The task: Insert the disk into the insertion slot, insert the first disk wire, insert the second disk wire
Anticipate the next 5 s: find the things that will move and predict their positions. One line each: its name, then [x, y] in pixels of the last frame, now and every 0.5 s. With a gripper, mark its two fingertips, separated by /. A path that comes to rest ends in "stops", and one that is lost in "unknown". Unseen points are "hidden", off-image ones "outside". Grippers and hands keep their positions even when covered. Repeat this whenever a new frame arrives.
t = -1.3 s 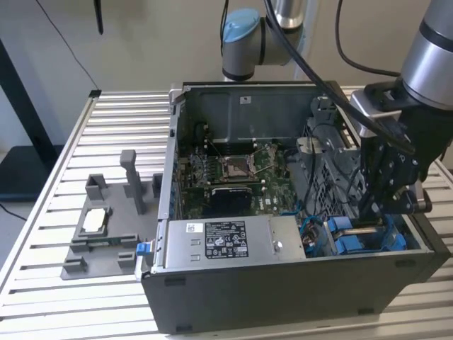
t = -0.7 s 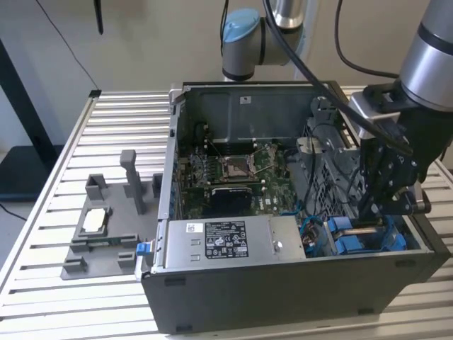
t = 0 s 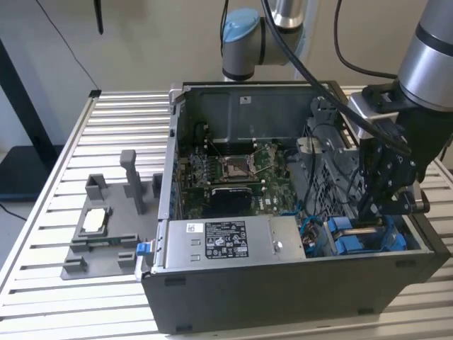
black two-finger gripper: [360, 218]/[369, 223] [360, 218]/[369, 223] [360, 218]/[369, 223] [360, 218]/[369, 223] [360, 218]/[369, 223] [360, 218]/[369, 223] [360, 219]/[371, 227] [360, 220]/[378, 236] [360, 218]/[373, 227] [362, 215]/[370, 220] [363, 210]/[371, 214]

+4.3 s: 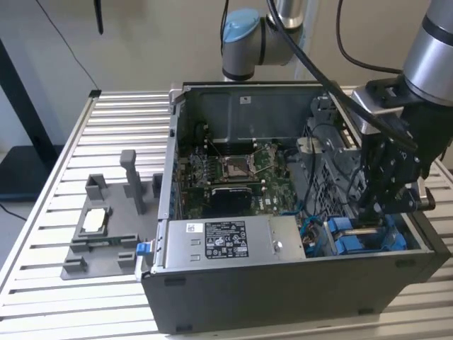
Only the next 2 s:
black two-finger gripper: [361, 217]/[369, 222] [362, 212]/[371, 216] [364, 206]/[372, 211] [367, 201]/[375, 206] [371, 195]/[379, 200]

